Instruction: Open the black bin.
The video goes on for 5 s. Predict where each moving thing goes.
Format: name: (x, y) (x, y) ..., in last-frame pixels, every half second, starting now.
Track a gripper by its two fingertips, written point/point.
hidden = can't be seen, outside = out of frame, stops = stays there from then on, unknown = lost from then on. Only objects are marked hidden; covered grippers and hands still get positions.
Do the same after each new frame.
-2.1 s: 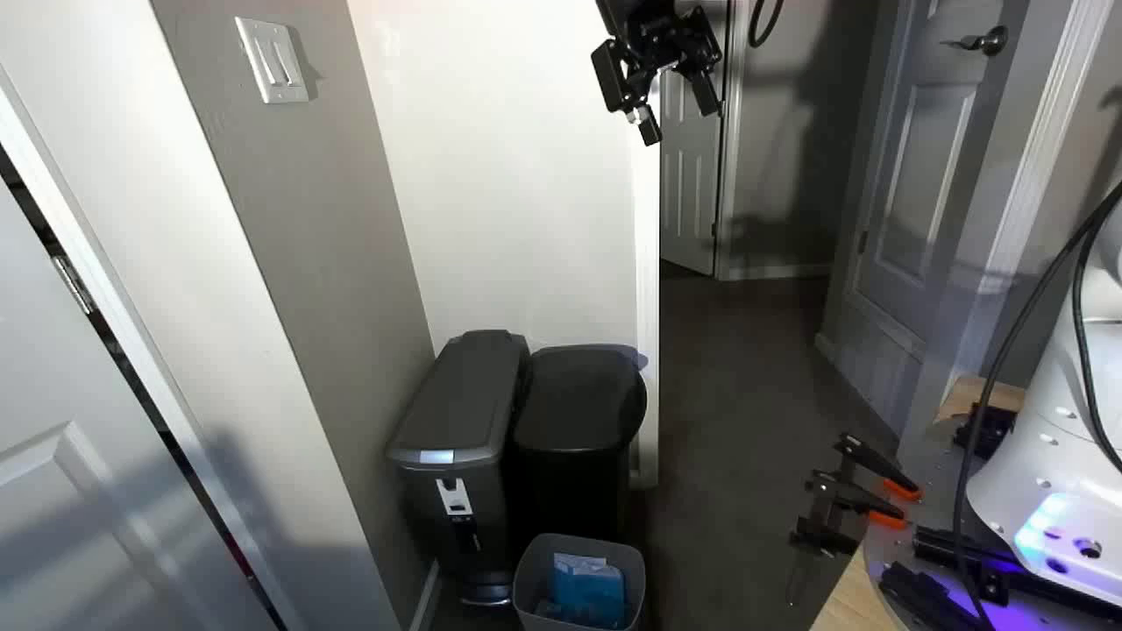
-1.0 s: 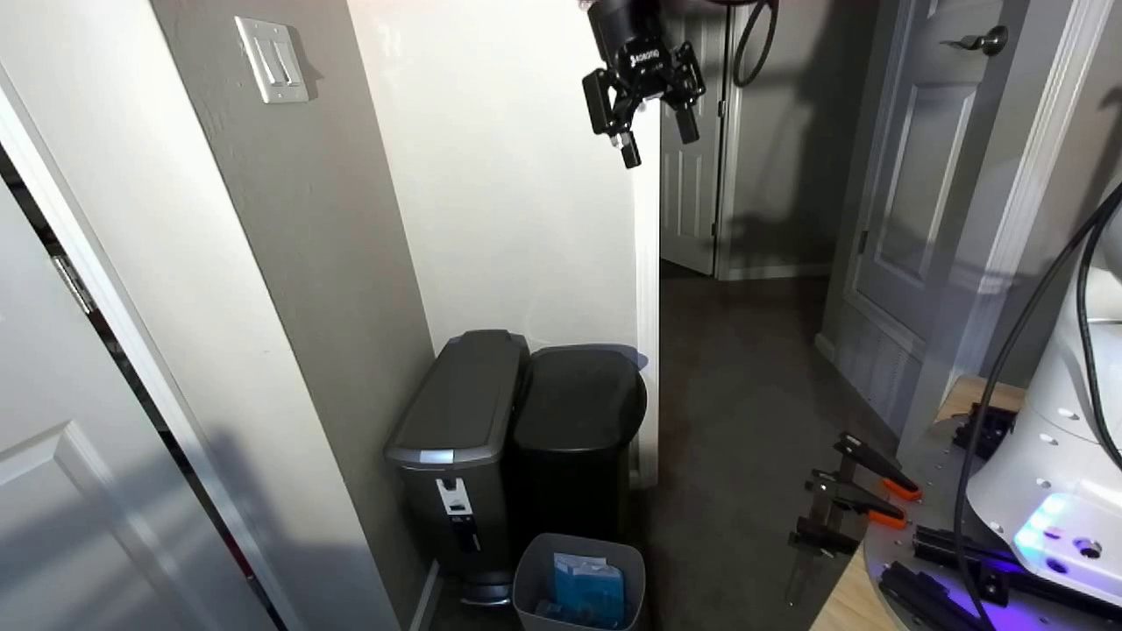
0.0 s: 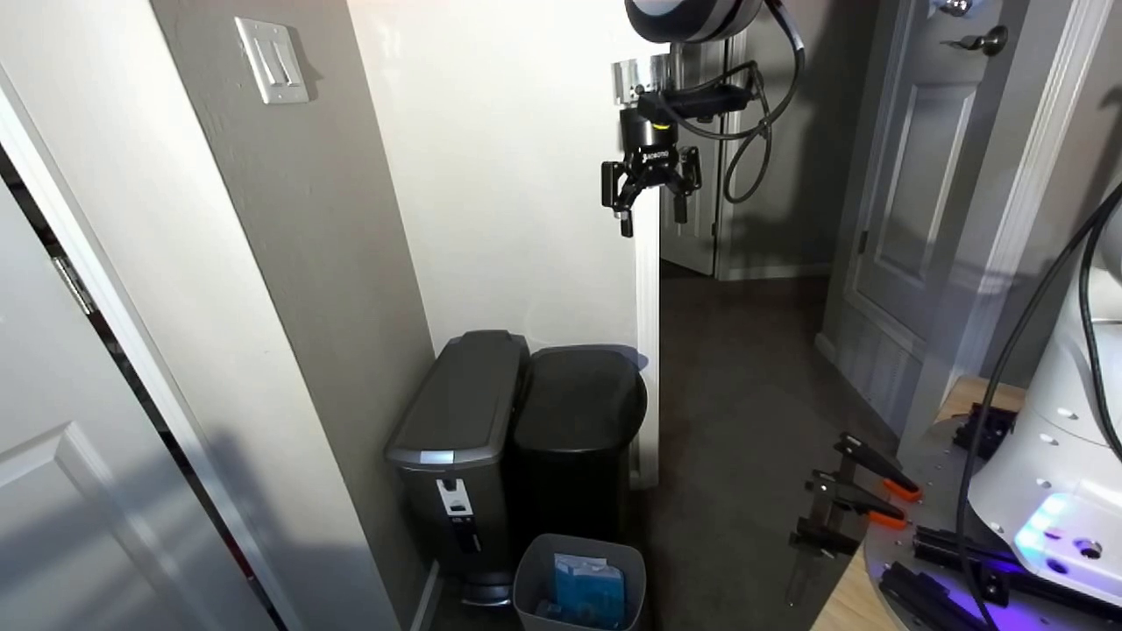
gripper: (680, 222)/(630, 235) (677, 221)/(627, 234) (647, 237)/(601, 237) (632, 241)/(588, 235) (625, 269)/(586, 257) (633, 300)/(596, 288) (660, 323)/(624, 310) (661, 331)/(626, 318) (661, 331)/(626, 318) (670, 339)/(636, 326) (678, 361)/(646, 348)

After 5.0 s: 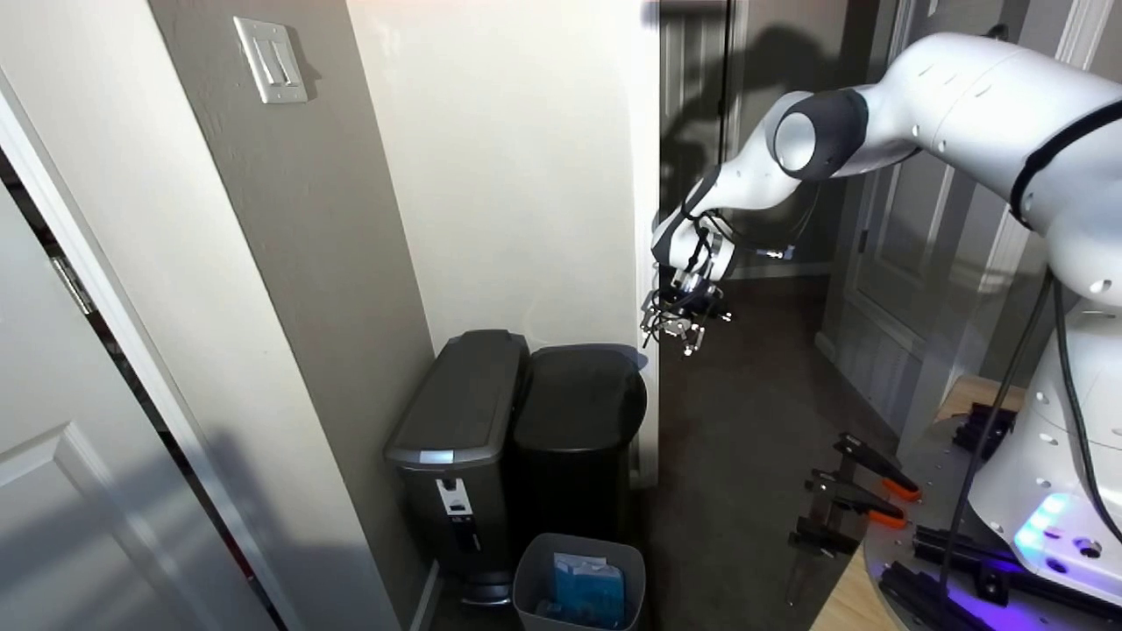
black bin lid: (579, 396) (579, 396) (579, 396) (579, 396) (579, 395) (579, 394) (579, 388) (577, 382) (573, 376) (568, 370) (560, 365)
gripper: (678, 361)/(646, 348) (673, 380)/(642, 364) (658, 389)/(631, 367) (643, 387)/(620, 362) (639, 391)/(617, 365) (637, 385)/(614, 361) (635, 371)/(612, 347) (632, 357)/(609, 332) (620, 350)/(594, 326) (610, 335)/(582, 314) (601, 323)/(572, 303)

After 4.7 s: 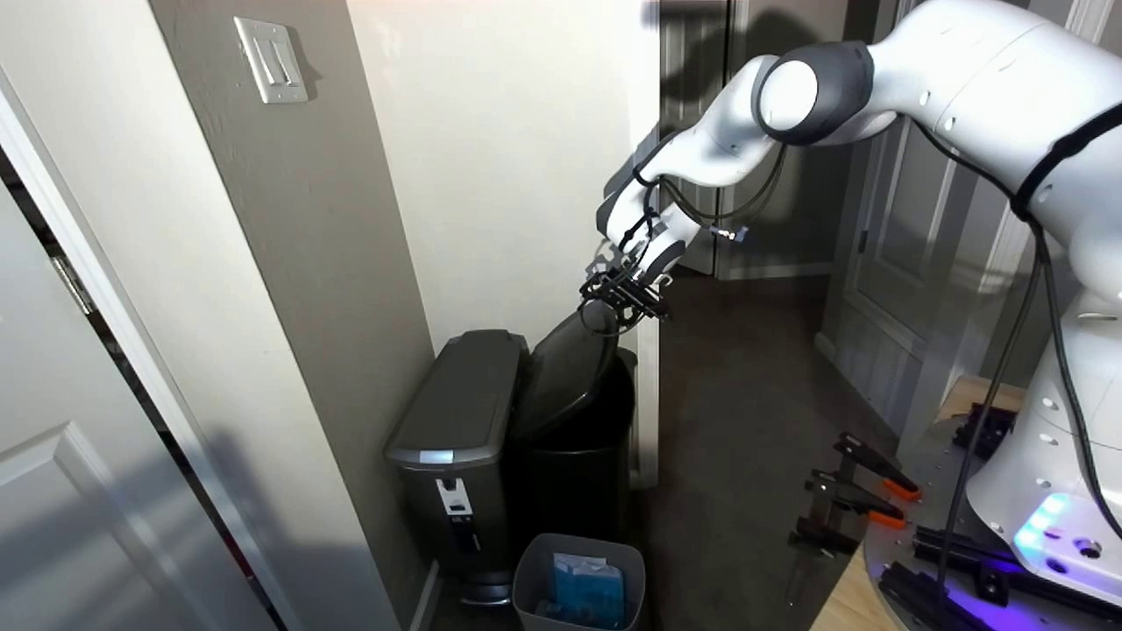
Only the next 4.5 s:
black bin lid: (566, 368) (557, 363) (548, 359) (539, 356) (533, 355) (526, 354) stops
gripper: (607, 331)/(579, 310) (596, 322)/(567, 303) (580, 314)/(548, 296) (564, 312)/(530, 298) (547, 307)/(510, 296) (528, 301)/(491, 293) (500, 299)/(463, 286) (506, 293)/(470, 277) stops

